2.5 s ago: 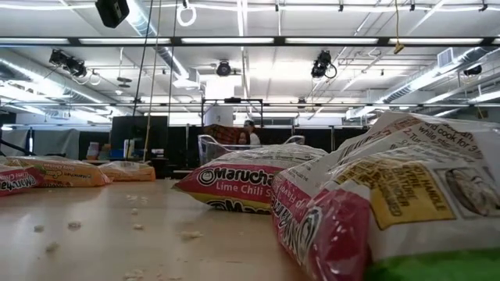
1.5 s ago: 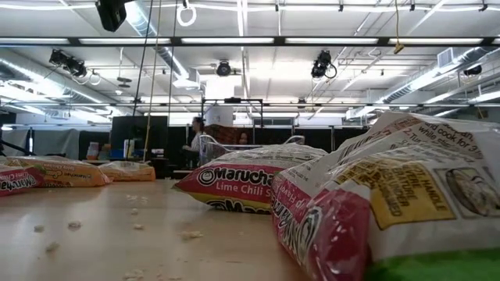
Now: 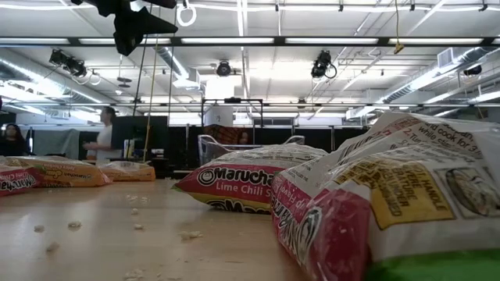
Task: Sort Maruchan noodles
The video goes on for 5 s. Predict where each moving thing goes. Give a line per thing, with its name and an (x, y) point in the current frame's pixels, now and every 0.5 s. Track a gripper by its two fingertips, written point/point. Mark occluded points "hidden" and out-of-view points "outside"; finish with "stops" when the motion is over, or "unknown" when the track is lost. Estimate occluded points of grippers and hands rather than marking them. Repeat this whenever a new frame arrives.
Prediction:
robot's left gripper: (176, 30)/(176, 8) (173, 33)/(173, 10) (174, 34)/(175, 13) (175, 32)/(175, 9) (153, 3)/outside outside stops
robot's right gripper: outside outside outside outside outside outside outside (316, 7)/(316, 8) (314, 9)/(314, 10) (309, 15)/(310, 17) (354, 129)/(349, 125)

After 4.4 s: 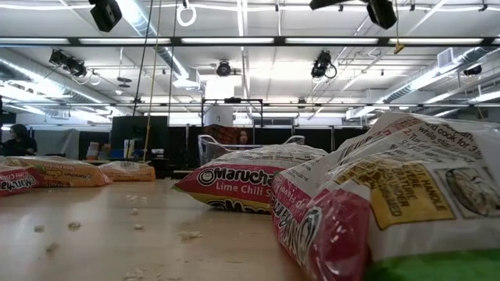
pink lime chili shrimp ramen packet: hidden hidden hidden hidden (327, 75) (325, 125) hidden hidden hidden hidden hidden
pink lime chili shrimp ramen packet: (255, 180) (255, 180) (255, 180) (255, 180) (255, 180) (255, 180) (254, 180) (249, 180) (244, 180) stops
orange ramen packet: hidden hidden hidden hidden hidden hidden hidden hidden (195, 172) (186, 172) (184, 172)
robot's right gripper: (310, 8)/(310, 9) (344, 105)/(343, 108) (363, 176)/(357, 166) (334, 120)/(334, 120) (332, 40)/(332, 40) (329, 104)/(328, 104) (387, 115)/(385, 122) (387, 157)/(415, 151) (300, 161)/(317, 165) (320, 165)/(326, 158) (319, 189)/(319, 176)

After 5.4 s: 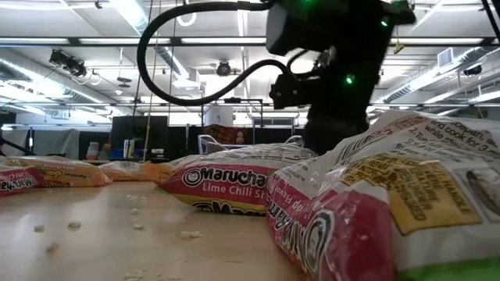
pink lime chili shrimp ramen packet: hidden (357, 101) (406, 101) (414, 133) (384, 151) hidden hidden hidden hidden hidden (375, 154)
robot's right gripper: (316, 182)/(317, 182) (331, 60)/(331, 60) (404, 78)/(404, 78) (394, 116)/(394, 116) (377, 123)/(377, 123) (385, 140)/(385, 140) (393, 124)/(390, 124) (391, 131)/(388, 133) (382, 156)/(380, 156) (379, 127)/(379, 127) (374, 136)/(373, 138)

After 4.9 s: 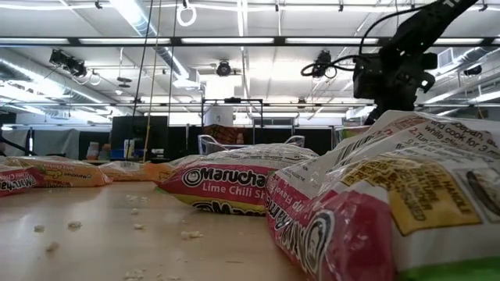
pink lime chili shrimp ramen packet: (244, 180) (244, 180) (244, 180) (240, 179) (234, 177) (232, 176) (232, 173) (288, 164) (344, 155) (378, 151) (379, 154)
orange ramen packet: (184, 172) (184, 172) (184, 172) (188, 172) (196, 173) stops
robot's right gripper: (376, 137)/(376, 137) (372, 127)/(367, 130) (327, 37)/(324, 47) (279, 106)/(283, 117) (259, 121)/(262, 118) (265, 186)/(253, 169) (250, 169)/(250, 168) (313, 60)/(313, 60) (376, 100)/(376, 100) (372, 133)/(372, 133) (366, 121)/(367, 122)

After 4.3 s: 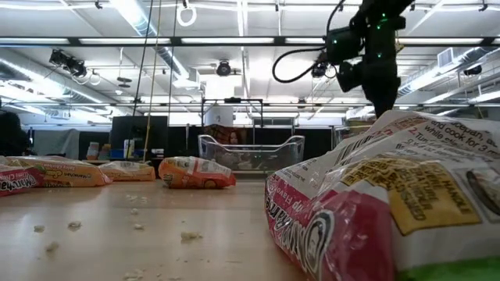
pink lime chili shrimp ramen packet: (405, 208) (405, 208) (405, 208) (404, 205) (403, 194) (292, 176) (291, 176) (308, 177) (353, 181) (349, 178) (330, 164)
robot's right gripper: (381, 126)/(381, 126) (371, 137)/(371, 137) (345, 83)/(347, 85) (363, 47)/(368, 61) (489, 184)/(495, 193) (315, 106)/(318, 108) (267, 149)/(272, 147) (304, 168)/(305, 167) (418, 90)/(384, 95) (380, 207)/(352, 173) (352, 200)/(345, 188)

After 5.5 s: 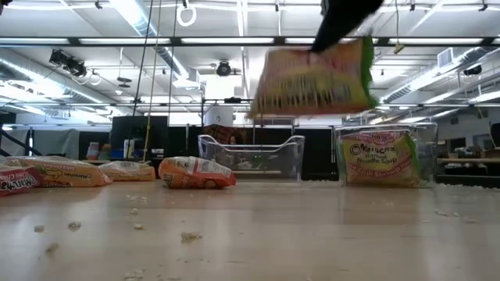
pink lime chili shrimp ramen packet: (314, 80) (314, 49) (270, 129) (322, 155) (373, 180) (303, 178) (274, 176) (275, 176) (279, 175) (299, 148) (337, 81)
robot's right gripper: (311, 60)/(311, 60) (314, 24)/(314, 24) (267, 92)/(267, 92) (400, 164)/(386, 163) (337, 108)/(349, 115) (339, 173)/(345, 168) (247, 101)/(252, 100) (254, 178)/(261, 158) (258, 185)/(263, 173) (264, 100)/(264, 99) (322, 34)/(322, 34)

